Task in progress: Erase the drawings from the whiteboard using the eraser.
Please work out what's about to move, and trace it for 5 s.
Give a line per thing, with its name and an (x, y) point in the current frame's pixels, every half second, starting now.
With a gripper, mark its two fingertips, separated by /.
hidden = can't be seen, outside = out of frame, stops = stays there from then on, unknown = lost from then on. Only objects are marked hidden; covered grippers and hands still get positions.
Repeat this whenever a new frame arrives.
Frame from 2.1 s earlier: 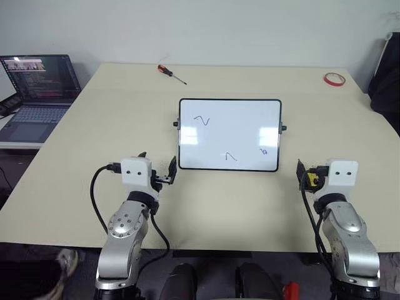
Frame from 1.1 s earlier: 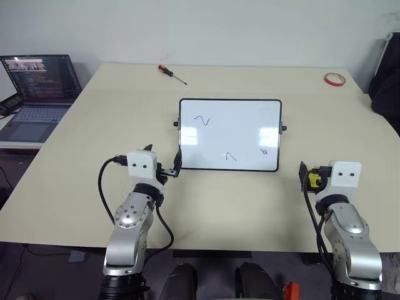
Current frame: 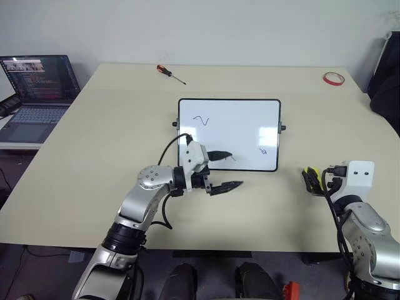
yellow whiteboard eraser: (314, 179) (314, 179) (314, 179) (314, 176) (315, 171) (299, 159) (281, 150) (269, 147) (272, 157) (271, 160) (263, 150)
left gripper: (233, 154)/(243, 182) (248, 160)/(256, 190) (254, 160)/(262, 190) (253, 157)/(263, 187) (251, 150)/(262, 180) (239, 148)/(253, 175) (233, 150)/(248, 175) (230, 152)/(245, 176) (232, 151)/(248, 176) (233, 150)/(250, 175) (235, 149)/(251, 173)
right gripper: (303, 170)/(335, 168) (300, 173)/(328, 168) (300, 174)/(322, 169) (303, 170)/(318, 167) (304, 164)/(319, 163) (288, 154)/(304, 152) (270, 146)/(285, 143) (258, 144)/(274, 141) (261, 156)/(276, 152) (260, 160)/(275, 155) (252, 149)/(266, 144)

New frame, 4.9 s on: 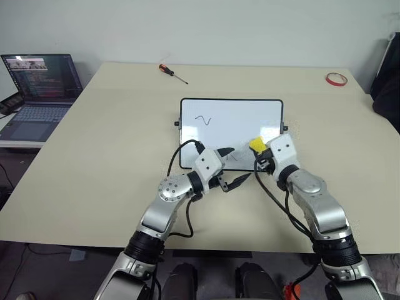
yellow whiteboard eraser: (261, 148) (271, 159) (274, 163) (257, 140) (213, 114) (205, 123) (198, 127) (207, 120) (216, 114) (213, 136) (211, 121)
left gripper: (235, 149)/(251, 173) (233, 148)/(249, 172) (229, 152)/(246, 176) (182, 140)/(208, 151) (174, 139)/(201, 147) (175, 138)/(201, 147) (174, 134)/(201, 145) (174, 141)/(201, 150) (174, 147)/(201, 155) (177, 143)/(205, 151) (178, 143)/(205, 151)
right gripper: (249, 147)/(264, 142) (261, 159)/(275, 154) (262, 163)/(277, 158) (244, 137)/(262, 136) (201, 113)/(218, 110) (194, 124)/(209, 118) (188, 129)/(201, 121) (198, 122)/(210, 114) (208, 116)/(219, 107) (204, 140)/(215, 130) (203, 124)/(213, 114)

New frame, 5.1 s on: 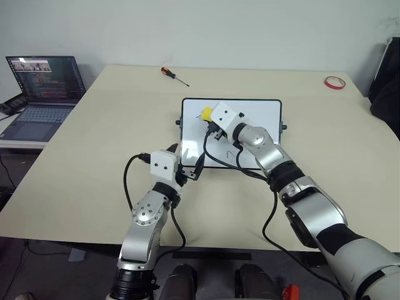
yellow whiteboard eraser: (211, 116) (204, 119) (198, 121) (207, 116) (222, 134) (228, 146) (227, 148) (242, 161) (261, 162) (275, 161) (311, 157)
left gripper: (177, 143)/(205, 152) (178, 144)/(205, 152) (179, 146)/(206, 154) (179, 146)/(206, 155) (182, 150)/(208, 161) (188, 158)/(212, 171) (189, 157)/(214, 171) (191, 154)/(215, 168) (191, 155)/(216, 169) (197, 150)/(220, 166) (224, 144)/(240, 167)
right gripper: (202, 119)/(213, 109) (196, 122)/(207, 112) (190, 124)/(201, 115) (198, 118)/(210, 110) (210, 135)/(225, 127) (217, 149)/(229, 139) (219, 151)/(229, 141) (236, 165)/(246, 154) (254, 167)/(264, 155) (265, 162)/(279, 155) (296, 152)/(316, 151)

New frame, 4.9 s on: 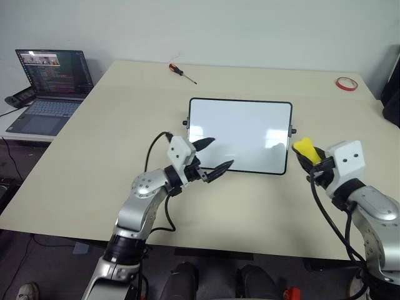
yellow whiteboard eraser: (308, 151) (324, 178) (320, 176) (317, 178) stops
left gripper: (215, 139)/(234, 160) (261, 167)/(267, 196) (260, 170)/(266, 199) (259, 169)/(266, 199) (258, 168)/(265, 197) (218, 139)/(237, 160) (187, 150)/(210, 164) (156, 162)/(183, 169) (155, 176)/(182, 182) (156, 209)/(182, 216) (133, 223)/(159, 221)
right gripper: (292, 146)/(313, 146) (312, 174)/(328, 170) (308, 172)/(324, 167) (306, 173)/(321, 168) (303, 177)/(324, 164) (305, 159)/(338, 153) (307, 162)/(340, 159) (309, 164)/(342, 164) (307, 166)/(340, 167) (303, 167)/(336, 167) (299, 164)/(331, 162)

